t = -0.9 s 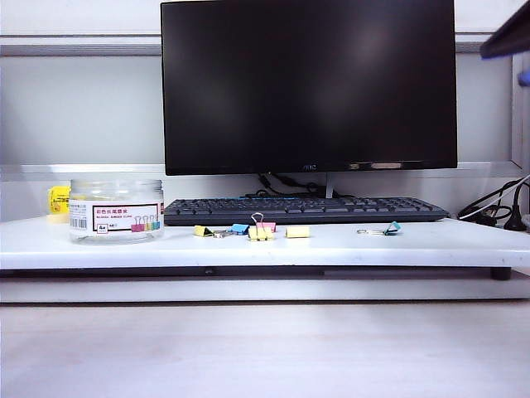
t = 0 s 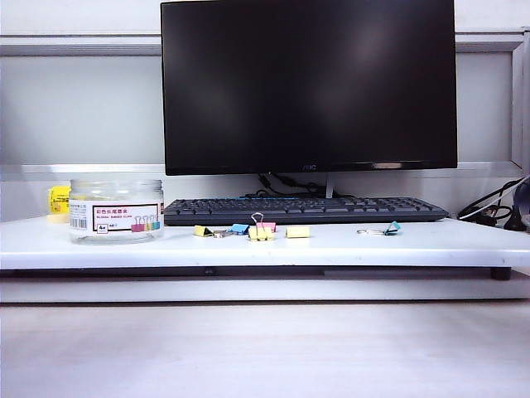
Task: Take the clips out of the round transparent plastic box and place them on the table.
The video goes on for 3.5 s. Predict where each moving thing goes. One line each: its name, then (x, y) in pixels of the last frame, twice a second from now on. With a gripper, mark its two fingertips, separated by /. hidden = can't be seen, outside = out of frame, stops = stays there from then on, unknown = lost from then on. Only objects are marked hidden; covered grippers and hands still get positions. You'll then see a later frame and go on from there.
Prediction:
robot's right gripper: (525, 201)/outside outside outside outside outside outside outside outside

